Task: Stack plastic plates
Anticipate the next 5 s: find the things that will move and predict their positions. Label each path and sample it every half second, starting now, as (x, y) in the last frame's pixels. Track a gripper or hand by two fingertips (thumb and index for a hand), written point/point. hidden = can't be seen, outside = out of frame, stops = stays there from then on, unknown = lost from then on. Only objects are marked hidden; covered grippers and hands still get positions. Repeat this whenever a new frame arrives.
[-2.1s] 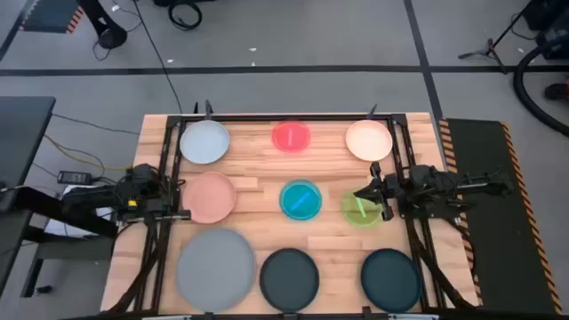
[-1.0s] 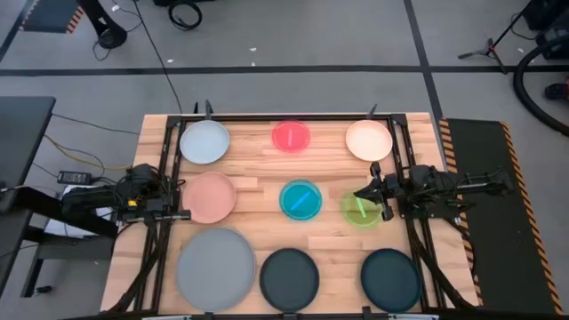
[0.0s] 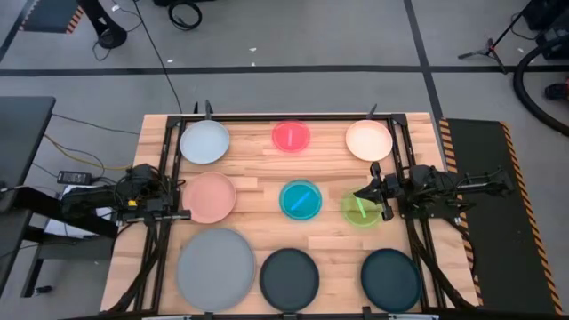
robot's left gripper: (158, 246)/(156, 246) (158, 246)/(156, 246) (158, 246)/(156, 246) (175, 240)/(174, 241) (178, 238)/(176, 238) (183, 232)/(182, 233) (197, 197)/(196, 199) (196, 197)/(195, 198) (197, 193)/(196, 194) (209, 179)/(209, 180) (212, 161)/(212, 163)
robot's right gripper: (354, 194)/(354, 194) (354, 194)/(354, 194) (354, 194)/(354, 194) (353, 192)/(353, 191) (353, 192)/(353, 191) (355, 184)/(355, 183) (363, 169)/(363, 168) (360, 165)/(359, 165) (322, 176)/(322, 176) (336, 204)/(337, 202) (329, 235)/(336, 228)

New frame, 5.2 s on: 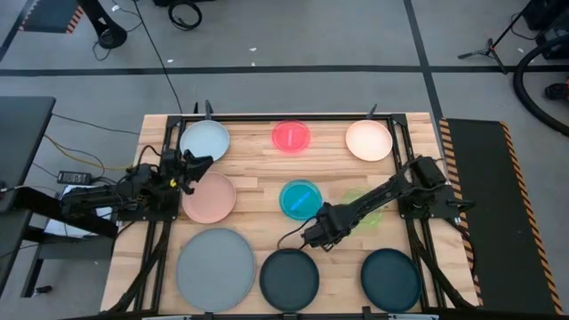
translucent green plate: (362, 207) (362, 207) (363, 207) (364, 206) (334, 202) (304, 198) (297, 201) (299, 200) (300, 200) (299, 198) (296, 191)
robot's left gripper: (214, 157)/(214, 161) (214, 155)/(215, 162) (213, 154)/(214, 162) (212, 154)/(213, 161) (214, 162)/(216, 171) (219, 168)/(222, 179) (224, 183)/(225, 192) stops
robot's right gripper: (342, 233)/(350, 225) (345, 230)/(353, 222) (349, 227)/(355, 218) (351, 221)/(351, 220) (325, 214)/(325, 214) (317, 212)/(317, 211) (309, 216)/(307, 213) (316, 226)/(311, 217) (317, 222)/(312, 213) (314, 214)/(310, 207) (311, 205)/(311, 205)

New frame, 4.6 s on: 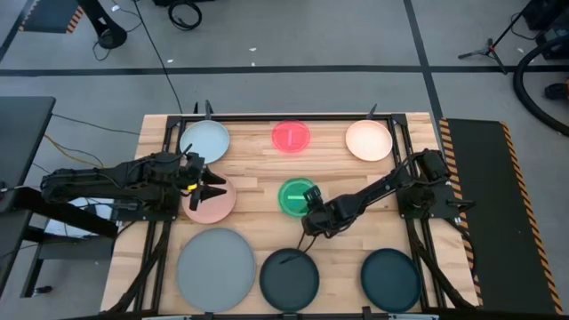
translucent green plate: (299, 197) (295, 189) (286, 147) (289, 135) (288, 138) (289, 136) (284, 136) (283, 136) (283, 136) (281, 135) (277, 156)
translucent blue plate: (299, 197) (295, 189) (286, 147) (289, 136) (288, 138) (289, 136) (284, 136) (283, 136) (283, 136) (281, 135) (277, 156)
translucent red plate: (291, 136) (291, 136) (291, 136) (291, 136) (291, 136) (289, 136) (284, 137) (283, 137) (283, 137) (281, 136) (277, 158)
human hand: outside outside outside outside outside outside outside (323, 316)/(345, 316) (316, 311)/(337, 305) (316, 317)/(333, 309) outside
robot's left gripper: (227, 183)/(227, 191) (227, 184)/(226, 194) (227, 181)/(227, 190) (232, 181)/(232, 188) (241, 183)/(242, 190) (234, 197)/(236, 203) (229, 195)/(232, 199) (219, 150)/(220, 159) (220, 142)/(221, 149) (239, 133)/(240, 142) (224, 133)/(223, 143)
robot's right gripper: (314, 213)/(311, 207) (305, 201)/(305, 200) (297, 157)/(297, 157) (298, 148)/(298, 147) (298, 152)/(298, 151) (298, 145)/(297, 140) (298, 155)/(297, 147) (296, 152)/(294, 145) (295, 153)/(291, 147) (294, 148)/(294, 148) (284, 154)/(284, 154)

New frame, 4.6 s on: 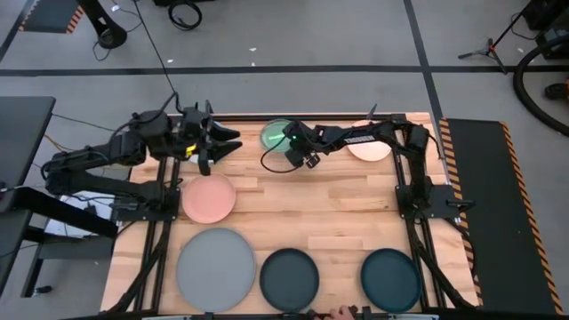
translucent green plate: (280, 135) (277, 161) (273, 188) (265, 191) (263, 188) (261, 187) (260, 186) (246, 184) (233, 185) (222, 188) (213, 189)
translucent blue plate: (280, 135) (277, 162) (273, 188) (265, 192) (263, 189) (261, 188) (260, 187) (246, 185) (233, 186) (222, 189) (213, 190)
translucent red plate: (280, 136) (276, 163) (272, 190) (264, 194) (262, 191) (260, 189) (260, 189) (246, 186) (233, 188) (222, 190) (213, 191)
robot's left gripper: (243, 135)/(243, 144) (219, 137)/(217, 148) (238, 151)/(236, 162) (253, 159)/(249, 174) (262, 172)/(254, 191) (263, 183)/(254, 201) (258, 188)/(258, 188) (242, 185)/(242, 186) (231, 194)/(231, 195) (222, 192)/(222, 193) (216, 186)/(217, 187)
robot's right gripper: (291, 147)/(291, 147) (283, 159)/(283, 159) (281, 199)/(281, 199) (276, 202)/(276, 202) (277, 200)/(277, 200) (275, 198)/(274, 197) (276, 201)/(275, 198) (277, 176)/(273, 160) (280, 174)/(278, 158) (274, 142)/(277, 126) (278, 148)/(281, 133)

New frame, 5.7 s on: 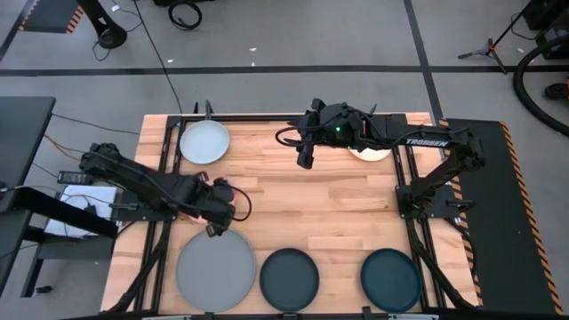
translucent green plate: (211, 192) (211, 192) (211, 192) (211, 193) (211, 193) (210, 194) (210, 195) (210, 195) (210, 195) (211, 191) (217, 174)
translucent blue plate: (211, 192) (211, 192) (211, 192) (211, 193) (211, 193) (210, 194) (210, 195) (210, 195) (210, 195) (211, 191) (217, 174)
translucent red plate: (211, 193) (211, 193) (211, 193) (211, 193) (211, 194) (210, 195) (210, 196) (210, 196) (210, 196) (211, 192) (217, 175)
opaque pink plate: (209, 197) (209, 197) (209, 197) (209, 197) (209, 197) (209, 197) (209, 197) (209, 197) (209, 197) (210, 194) (217, 175)
robot's left gripper: (217, 204)/(217, 205) (214, 192)/(215, 193) (204, 195)/(204, 195) (210, 198)/(212, 201) (199, 200)/(207, 211) (222, 213)/(231, 222) (225, 216)/(233, 224) (223, 213)/(231, 221) (226, 214)/(228, 217) stops
robot's right gripper: (283, 139)/(288, 125) (284, 142)/(288, 127) (284, 149)/(288, 134) (285, 156)/(288, 140) (299, 175)/(302, 154) (311, 189)/(308, 168) (306, 177)/(304, 157) (303, 180)/(303, 160) (298, 183)/(302, 164) (297, 188)/(300, 169) (296, 184)/(300, 164)

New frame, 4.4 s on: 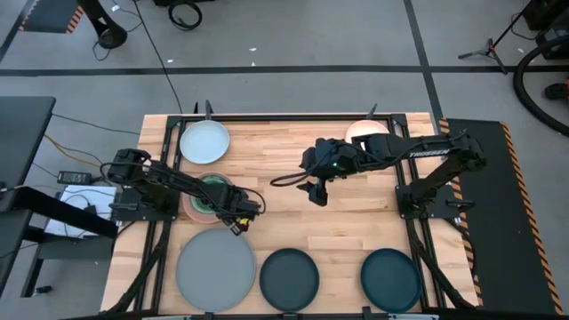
translucent green plate: (210, 195) (216, 178) (222, 160) (219, 145) (208, 140) (204, 147) (202, 148) (204, 148) (217, 155) (252, 172) (280, 186)
translucent blue plate: (210, 195) (216, 178) (222, 160) (219, 145) (208, 140) (204, 147) (202, 148) (204, 148) (217, 155) (252, 172) (280, 186)
translucent red plate: (210, 196) (216, 178) (222, 161) (219, 145) (208, 140) (204, 147) (202, 148) (204, 148) (217, 155) (252, 172) (279, 186)
opaque pink plate: (209, 197) (215, 179) (222, 160) (219, 143) (208, 137) (204, 145) (203, 148) (204, 148) (217, 154) (251, 171) (277, 185)
robot's left gripper: (227, 213)/(230, 217) (228, 215)/(232, 220) (231, 203)/(231, 204) (226, 154)/(226, 154) (219, 152)/(219, 153) (218, 160)/(218, 161) (215, 163)/(218, 166) (218, 161)/(223, 164) (219, 163)/(220, 164) (242, 181)/(241, 182) (258, 198)/(257, 199)
robot's right gripper: (297, 188)/(300, 168) (297, 186)/(300, 166) (295, 174)/(299, 154) (294, 184)/(298, 165) (299, 196)/(303, 178) (299, 194)/(302, 176) (301, 198)/(302, 180) (303, 180)/(305, 161) (319, 179)/(323, 161) (321, 177)/(325, 159) (340, 199)/(333, 181)

